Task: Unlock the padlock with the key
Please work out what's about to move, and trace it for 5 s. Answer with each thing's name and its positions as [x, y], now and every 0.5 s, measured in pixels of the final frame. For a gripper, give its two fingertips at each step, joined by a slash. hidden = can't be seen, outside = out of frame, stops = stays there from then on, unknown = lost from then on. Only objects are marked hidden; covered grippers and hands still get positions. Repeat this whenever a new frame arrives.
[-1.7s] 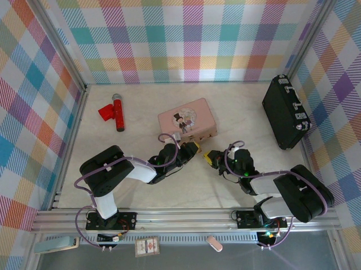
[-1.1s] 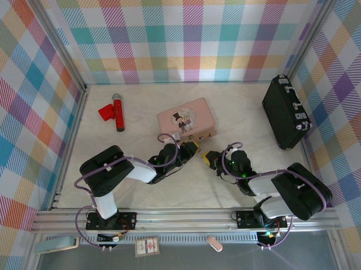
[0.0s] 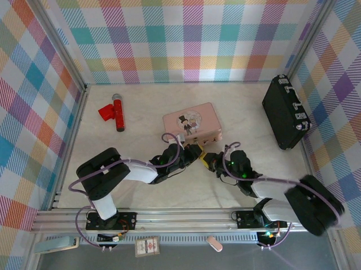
pink tin box: [193, 125] [194, 129] [191, 130] [188, 132] stops
brass padlock: [199, 149] [200, 151] [194, 154] [187, 155] stops
small silver key: [202, 156] [205, 158] [204, 159] [197, 163] [193, 165] [191, 166] [190, 166] [190, 165] [191, 161] [191, 158] [192, 154]
robot's left gripper: [201, 149]/[202, 148] [202, 151]/[202, 151] [196, 151]/[197, 151] [186, 157]/[188, 156] [179, 150]/[186, 151] [185, 158]/[189, 160] [189, 161]/[192, 162] [190, 161]/[191, 162] [191, 159]/[191, 159] [187, 153]/[187, 153] [190, 145]/[190, 145]
robot's right gripper: [202, 156]/[202, 157] [208, 158]/[209, 158] [206, 157]/[206, 157] [197, 163]/[198, 163] [194, 167]/[195, 167] [189, 169]/[189, 169] [188, 169]/[188, 169] [188, 167]/[188, 167] [189, 165]/[189, 165] [194, 160]/[197, 158] [192, 151]/[195, 151]

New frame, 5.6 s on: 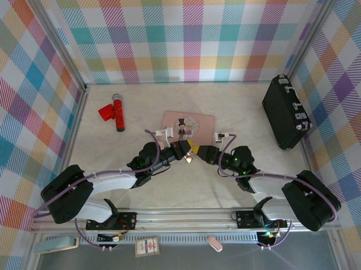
small silver key: [192, 149] [192, 149] [191, 149] [192, 150] [193, 151] [199, 153] [202, 154] [202, 155] [200, 159] [196, 166] [195, 164]
robot's left gripper: [192, 142]/[192, 142] [192, 142]/[192, 141] [191, 141]/[191, 141] [190, 140]/[190, 140] [181, 143]/[186, 142] [172, 158]/[179, 156] [182, 160]/[189, 158] [187, 155]/[191, 155] [185, 157]/[187, 157] stops
robot's right gripper: [193, 148]/[194, 149] [193, 148]/[193, 148] [193, 148]/[193, 148] [192, 148]/[192, 148] [195, 151]/[196, 151] [203, 156]/[203, 156] [203, 156]/[203, 156] [203, 156]/[203, 156] [202, 162]/[202, 162] [197, 167]/[197, 167] [196, 166]/[196, 166]

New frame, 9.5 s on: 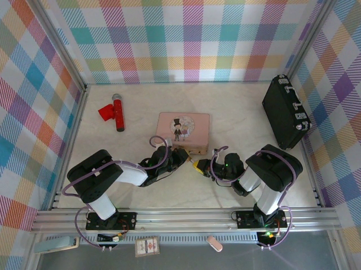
pink tin box: [183, 133] [183, 133] [184, 133] [185, 132] [187, 131] [188, 132] [190, 133] [188, 135] [185, 136] stops
brass padlock: [186, 156] [186, 156] [187, 156] [189, 154] [190, 153] [192, 154] [193, 155] [189, 159] [182, 159] stops
robot's left gripper: [187, 154]/[188, 153] [188, 154]/[189, 153] [189, 154]/[190, 153] [191, 152]/[192, 152] [192, 151]/[193, 150] [193, 152]/[194, 151] [195, 153]/[196, 152] [190, 157]/[191, 156] [184, 157]/[185, 156] stops
robot's right gripper: [194, 164]/[194, 164] [194, 164]/[194, 164] [196, 162]/[196, 162] [195, 159]/[195, 160] [195, 158]/[195, 158] [196, 158]/[196, 158] [198, 157]/[201, 161] [198, 166]/[204, 163] [185, 173]/[190, 167] [185, 165]/[188, 162] [186, 166]/[187, 165]

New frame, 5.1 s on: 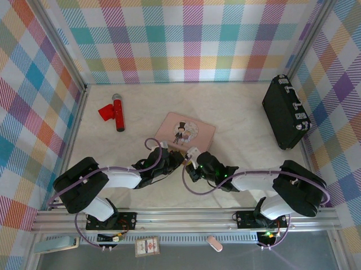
pink tin box: [184, 136] [184, 136] [184, 136] [185, 133] [187, 127] [187, 124] stops
brass padlock: [182, 160] [183, 161] [182, 161] [185, 158] [193, 151] [195, 148] [194, 148] [195, 148] [191, 148] [187, 148] [185, 148]
small silver key: hidden hidden hidden [189, 168] [197, 159] [197, 156] [195, 156] [195, 156] [190, 156] [187, 155] [185, 154]
robot's left gripper: [183, 158]/[184, 157] [182, 161]/[186, 158] [177, 159]/[182, 154] [159, 152]/[166, 146] [147, 147]/[158, 146] [153, 148]/[163, 148] [156, 150]/[166, 151] [160, 149]/[169, 151] stops
robot's right gripper: [186, 165]/[187, 164] [184, 169]/[184, 169] [184, 169]/[184, 169] [188, 169]/[188, 169] [198, 162]/[198, 162] [199, 155]/[203, 155] [197, 147]/[201, 147] [191, 142]/[194, 143] [191, 141]/[191, 141] stops

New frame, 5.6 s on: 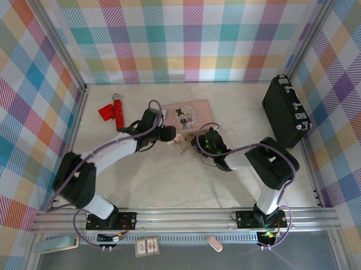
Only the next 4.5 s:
brass padlock: [183, 148] [181, 148] [181, 148] [185, 147] [188, 147] [193, 145] [200, 143] [208, 141] [216, 140] [216, 140]
small silver key: [182, 154] [181, 152] [180, 152] [184, 151] [187, 150] [190, 147] [195, 144] [202, 142] [208, 141] [208, 141]
robot's left gripper: [163, 131]/[172, 132] [160, 123]/[169, 122] [162, 128]/[170, 126] [166, 134]/[174, 133] [168, 136]/[175, 135] [167, 137]/[174, 136] [166, 138]/[175, 137] [154, 144]/[165, 143] [131, 151]/[144, 151] [113, 143]/[136, 140]
robot's right gripper: [193, 140]/[193, 140] [191, 140]/[192, 140] [191, 139]/[191, 139] [197, 140]/[197, 140] [200, 140]/[200, 140] [203, 140]/[203, 140] [210, 142]/[210, 142] [216, 141]/[216, 141] [232, 149]/[232, 150] [240, 146]/[256, 150]

